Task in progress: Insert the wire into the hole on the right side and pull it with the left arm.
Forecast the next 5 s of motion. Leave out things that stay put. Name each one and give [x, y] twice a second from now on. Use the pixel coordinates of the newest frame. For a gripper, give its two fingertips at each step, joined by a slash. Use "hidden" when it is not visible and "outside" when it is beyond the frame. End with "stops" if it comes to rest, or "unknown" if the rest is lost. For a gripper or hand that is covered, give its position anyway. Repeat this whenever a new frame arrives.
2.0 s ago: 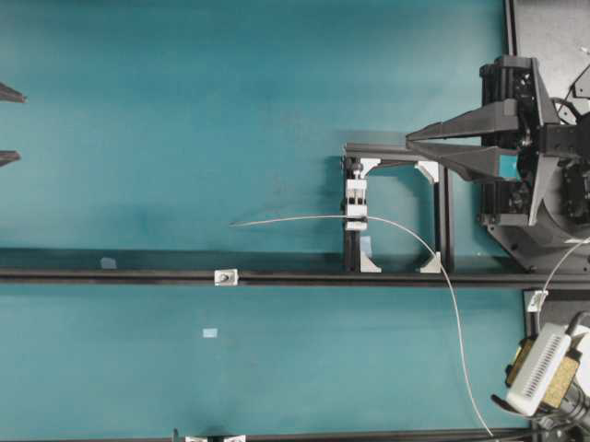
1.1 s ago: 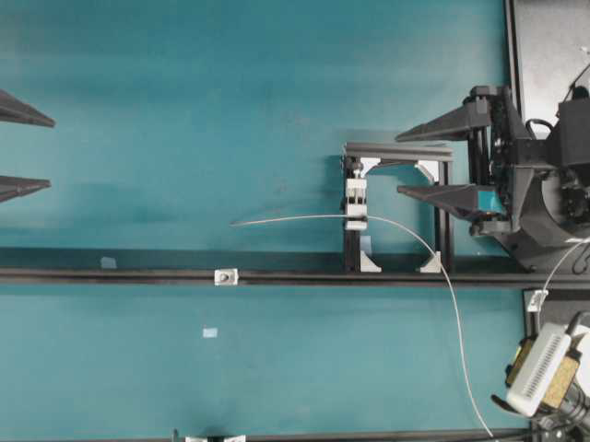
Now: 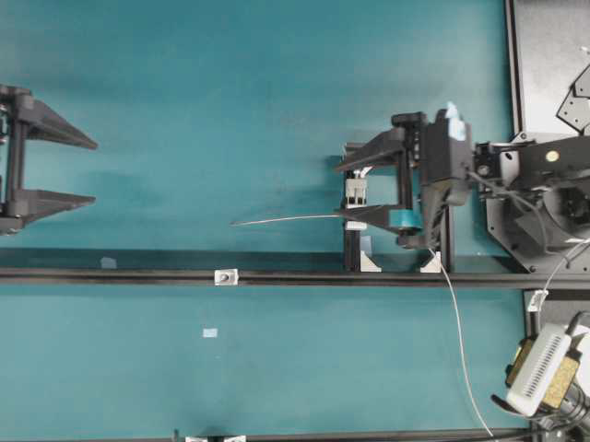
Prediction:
thin white wire: [427, 246] [427, 246] [427, 246] [427, 246] [427, 246] [427, 246] [427, 246] [411, 250] [395, 254] [384, 260] [394, 268]
robot's left gripper: [95, 146]/[93, 203] [119, 155]/[118, 210] [124, 155]/[123, 210] [124, 156]/[123, 210] [124, 156]/[123, 210] [124, 156]/[123, 210] [124, 156]/[123, 210] [124, 156]/[123, 210] [124, 156]/[123, 210] [126, 155]/[125, 209] [147, 170]/[143, 226]
robot's right gripper: [343, 216]/[343, 167] [309, 225]/[311, 179] [281, 230]/[284, 185] [270, 231]/[274, 186] [267, 232]/[271, 187] [259, 228]/[262, 192] [269, 212]/[269, 211] [265, 206]/[265, 205] [270, 199]/[270, 198] [283, 192]/[283, 191] [293, 205]/[293, 204]

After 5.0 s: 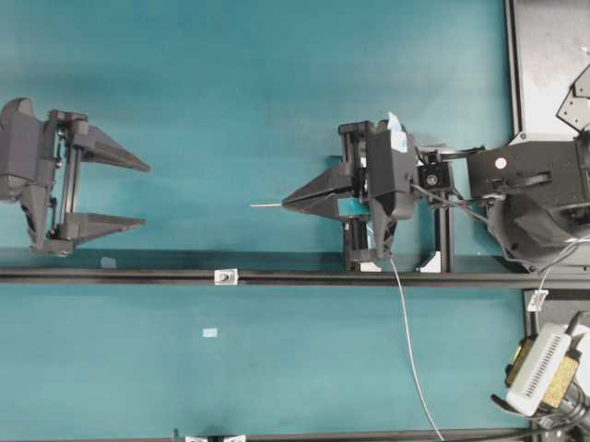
thin white wire: [395, 268] [400, 281] [404, 306] [407, 314] [403, 315] [402, 315] [402, 316] [399, 316] [396, 316] [393, 317] [380, 318]
robot's left gripper: [148, 171]/[143, 227] [165, 203]/[157, 258] [178, 239]/[166, 293] [190, 250]/[177, 304] [196, 251]/[182, 305] [199, 252]/[186, 306] [204, 251]/[191, 305] [204, 252]/[191, 305] stops
robot's right gripper: [293, 205]/[293, 204] [293, 222]/[293, 221] [288, 262]/[288, 261] [288, 278]/[288, 277] [286, 278]/[286, 277] [282, 280]/[282, 279] [282, 280]/[282, 279] [281, 280]/[281, 279] [277, 282]/[277, 281] [272, 280]/[272, 279] [263, 275]/[263, 274]

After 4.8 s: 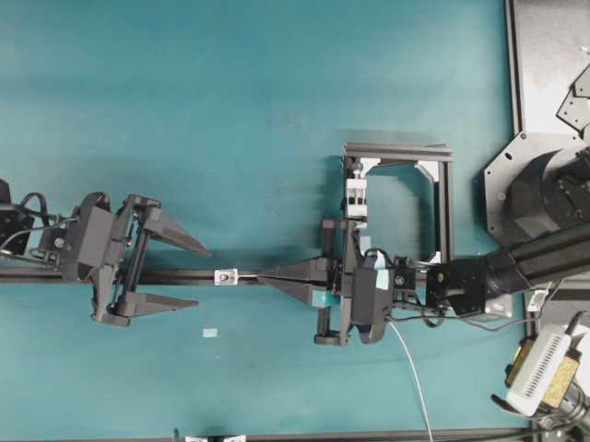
thin white wire: [385, 317] [374, 319] [363, 321] [356, 322] [355, 322] [355, 322] [355, 322] [354, 322] [352, 321] [339, 325] [324, 327]
robot's left gripper: [208, 254]/[195, 307] [208, 253]/[195, 307] [208, 254]/[195, 307] [209, 256]/[199, 308] [219, 261]/[211, 311] [220, 270]/[214, 302] [218, 277]/[218, 278] [218, 277]/[217, 278] [217, 277]/[217, 278] [217, 277]/[216, 278] [209, 281]/[209, 281]
robot's right gripper: [267, 277]/[268, 276] [257, 275]/[258, 274] [250, 276]/[250, 275] [247, 276]/[248, 275] [247, 276]/[247, 275] [247, 276]/[248, 275] [248, 276]/[248, 275] [248, 277]/[248, 276] [245, 276]/[245, 275] [241, 302]/[248, 243] [243, 308]/[249, 248]

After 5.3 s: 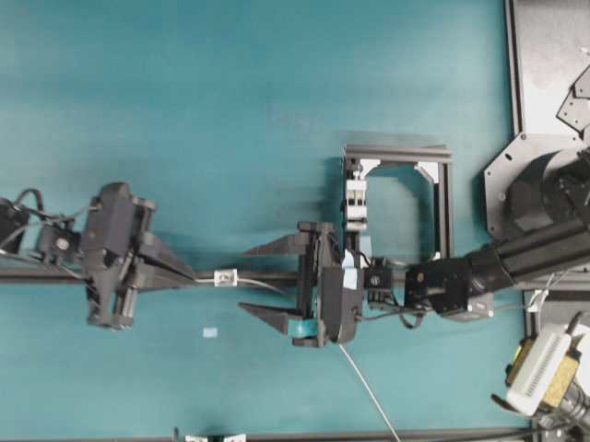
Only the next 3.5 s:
thin white wire: [320, 324] [298, 311] [284, 302] [275, 296] [273, 296] [275, 298] [279, 303] [280, 304]
robot's left gripper: [194, 284]/[194, 284] [149, 276]/[149, 276] [119, 272]/[119, 272] [92, 266]/[92, 266] [87, 266]/[87, 266] [90, 254]/[83, 281] [98, 220]/[84, 284] [99, 195]/[90, 259]

